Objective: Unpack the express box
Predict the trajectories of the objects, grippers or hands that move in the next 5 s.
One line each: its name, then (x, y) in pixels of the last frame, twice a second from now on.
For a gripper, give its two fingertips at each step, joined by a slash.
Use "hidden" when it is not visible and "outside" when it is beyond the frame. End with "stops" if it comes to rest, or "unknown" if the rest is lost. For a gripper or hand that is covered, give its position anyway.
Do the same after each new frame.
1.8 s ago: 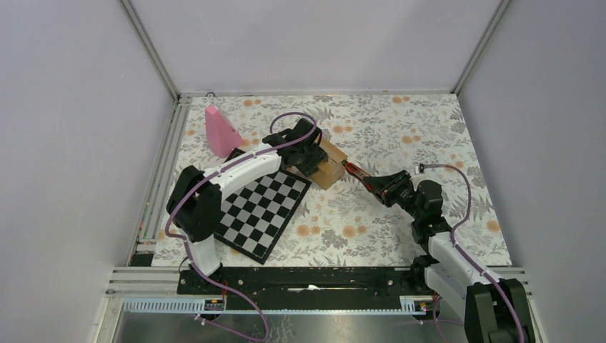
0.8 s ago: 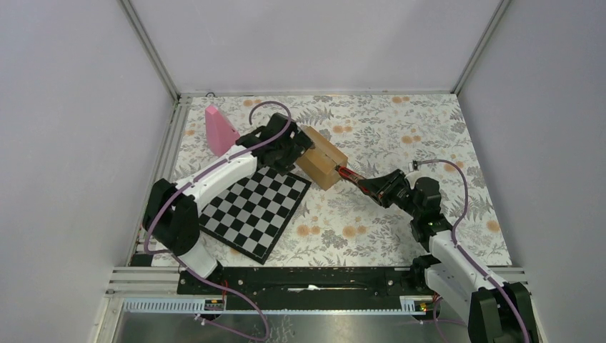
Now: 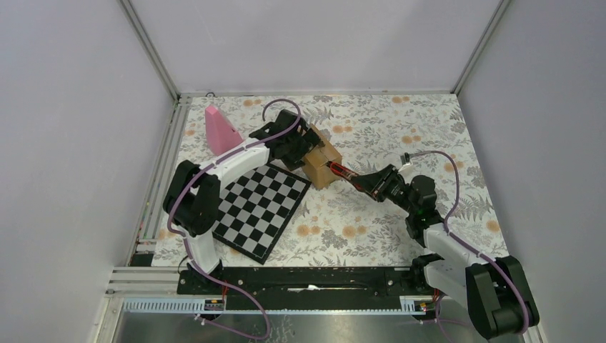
red utility knife: (347, 175) (345, 179) (344, 183) (356, 170) (347, 160) (339, 153) (355, 163) (372, 173) (379, 183) (381, 193) (382, 196)
robot's left gripper: (305, 163)/(323, 144) (306, 164)/(320, 148) (301, 168)/(316, 156) (292, 160)/(313, 147) (298, 159)/(310, 152) (304, 155)/(309, 152) stops
robot's right gripper: (352, 178)/(353, 179) (350, 182)/(351, 184) (352, 188)/(354, 188) (362, 177)/(365, 177) (351, 161)/(355, 161) (336, 151)/(340, 150) (342, 141)/(347, 140) (378, 172)/(382, 174) (379, 176)/(398, 190) (331, 152)/(357, 149) (321, 159)/(342, 151)

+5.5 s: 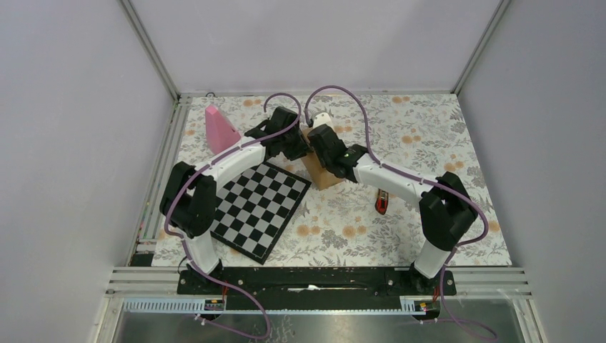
brown cardboard box: (322, 158) (320, 156) (317, 154) (319, 152) (320, 150) (326, 159) (332, 169) (332, 170) (332, 170) (328, 170) (323, 171)
robot's left gripper: (305, 153)/(311, 150) (304, 153)/(309, 149) (302, 149)/(307, 145) (303, 148)/(308, 144) (303, 147)/(309, 144) (313, 154)/(320, 152) (303, 170)/(319, 162) (302, 172)/(319, 159) (306, 154)/(328, 142) (304, 159)/(327, 149) (307, 159)/(323, 150)
robot's right gripper: (328, 154)/(333, 152) (325, 154)/(346, 144) (322, 148)/(338, 140) (327, 146)/(336, 142) (334, 142)/(355, 135) (332, 156)/(355, 153) (329, 156)/(354, 152) (332, 161)/(357, 156) (340, 152)/(362, 153) (329, 165)/(348, 167) (322, 166)/(337, 173)

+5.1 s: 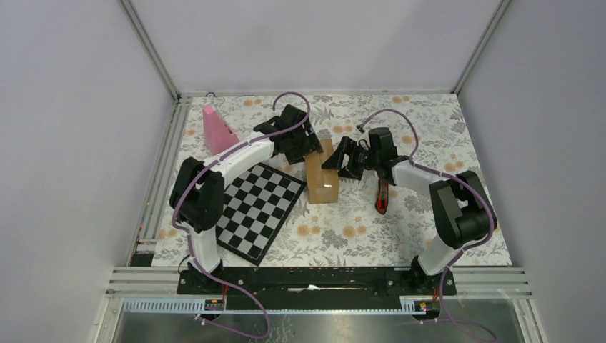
brown cardboard box: (322, 171) (318, 174) (316, 175) (313, 175) (320, 171) (323, 171) (319, 173) (310, 175) (307, 175) (311, 175) (314, 176)
black and white checkerboard: (244, 207) (240, 207) (236, 207) (232, 208) stops
robot's left gripper: (306, 159)/(322, 151) (301, 161)/(316, 154) (301, 158)/(315, 156) (299, 156)/(313, 155) (301, 151)/(304, 150) (294, 154)/(321, 151) (293, 154)/(320, 156) (297, 155)/(301, 155) (293, 158)/(293, 158) (296, 158)/(297, 158) (299, 157)/(299, 156)
robot's right gripper: (322, 166)/(335, 173) (318, 168)/(331, 175) (318, 170)/(330, 174) (317, 170)/(328, 174) (323, 165)/(335, 167) (329, 163)/(338, 164) (329, 164)/(335, 165) (334, 166)/(334, 166) (319, 160)/(340, 160) (305, 168)/(329, 163) (341, 168)/(345, 168)

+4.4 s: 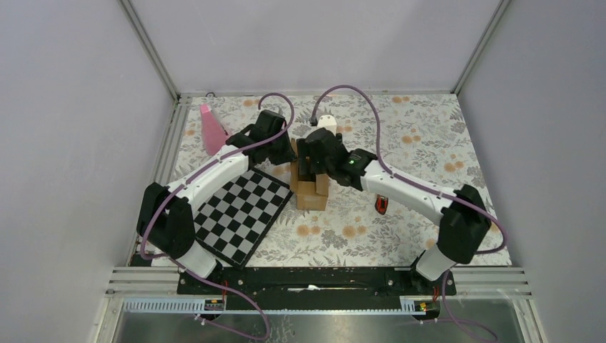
brown cardboard box: (311, 175) (314, 176) (314, 176) (317, 178) (320, 179) (325, 177) (330, 170) (322, 155) (312, 134) (309, 133) (305, 133)
robot's left gripper: (296, 158)/(297, 158) (297, 157)/(298, 157) (295, 161)/(296, 160) (301, 160)/(301, 160) (305, 159)/(306, 159) (308, 159)/(309, 158) (307, 151)/(318, 143) (274, 139)/(290, 121) (266, 176)/(276, 156) (281, 164)/(291, 144) (277, 163)/(289, 145)
robot's right gripper: (302, 162)/(326, 158) (336, 167)/(342, 167) (340, 171)/(341, 172) (337, 164)/(352, 165) (294, 183)/(316, 171) (299, 189)/(317, 180) (322, 172)/(322, 172) (340, 155)/(340, 155) (331, 131)/(331, 131) (336, 143)/(336, 143) (336, 152)/(336, 152)

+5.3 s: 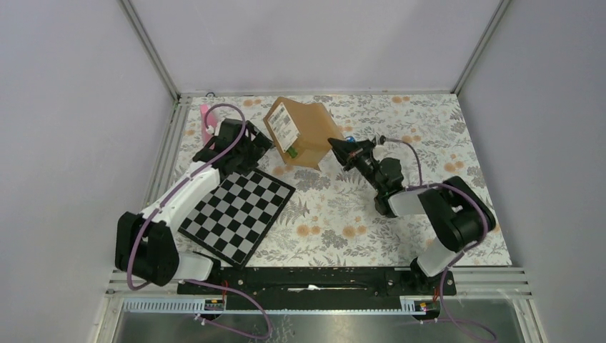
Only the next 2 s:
brown cardboard box: (303, 133) (316, 117) (313, 155) (312, 162) (312, 166)
small blue packet: (347, 145) (340, 158) (346, 150) hidden hidden
robot's left gripper: (258, 164)/(275, 144) (244, 162)/(265, 145) (245, 161)/(268, 146) (249, 155)/(272, 144) (244, 146)/(270, 139)
robot's right gripper: (328, 139)/(328, 139) (328, 122)/(328, 122) (306, 159)/(307, 158) (292, 163)/(317, 151) (299, 151)/(326, 142)

